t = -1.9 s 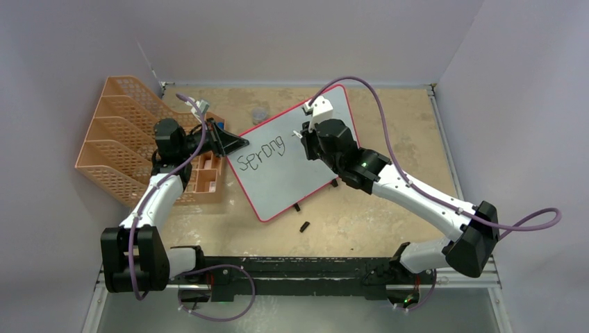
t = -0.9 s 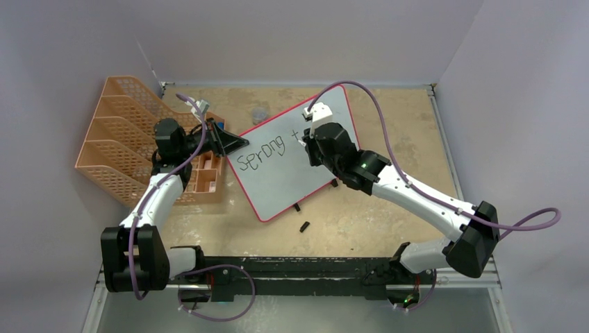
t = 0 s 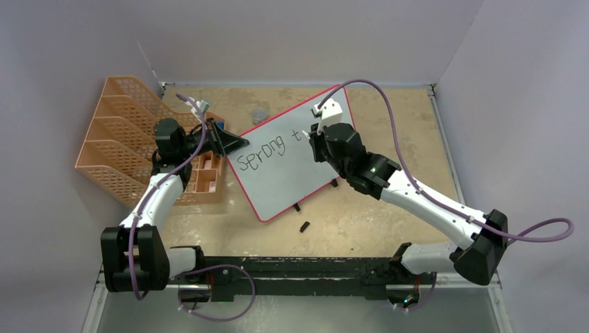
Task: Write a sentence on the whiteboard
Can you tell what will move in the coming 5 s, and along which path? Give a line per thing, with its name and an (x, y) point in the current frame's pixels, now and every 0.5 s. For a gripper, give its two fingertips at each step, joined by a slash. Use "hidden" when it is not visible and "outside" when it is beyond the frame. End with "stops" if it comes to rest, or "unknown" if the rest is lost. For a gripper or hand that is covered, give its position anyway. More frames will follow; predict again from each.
robot's right gripper: (312, 138)/(313, 138) (310, 131)/(311, 131) (307, 127)/(308, 127) (306, 129)/(307, 129) (308, 136)/(309, 136) (311, 145)/(312, 144) (311, 139)/(312, 138) (308, 138)/(309, 137) (310, 136)/(311, 136) (312, 136)/(313, 135) (314, 140)/(315, 140)

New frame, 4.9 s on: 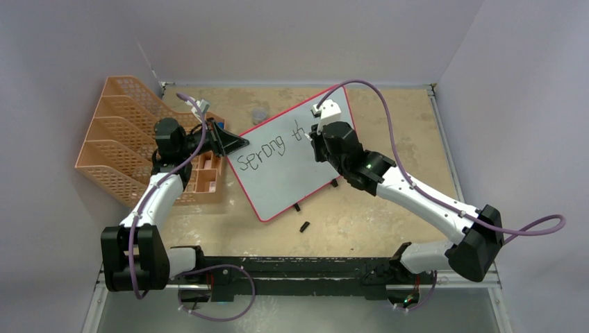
white marker pen: (314, 141) (315, 140) (316, 138) (316, 137) (316, 135) (317, 138) (318, 140) (318, 138) (317, 133) stops
robot's right gripper: (314, 140)/(315, 140) (315, 142)/(317, 142) (316, 138)/(317, 137) (315, 135)/(316, 134) (316, 134)/(317, 133) (317, 138)/(318, 137) (318, 139)/(319, 139) (317, 139)/(319, 138) (317, 133)/(318, 132) (319, 131)/(320, 131) (322, 130)/(323, 130)

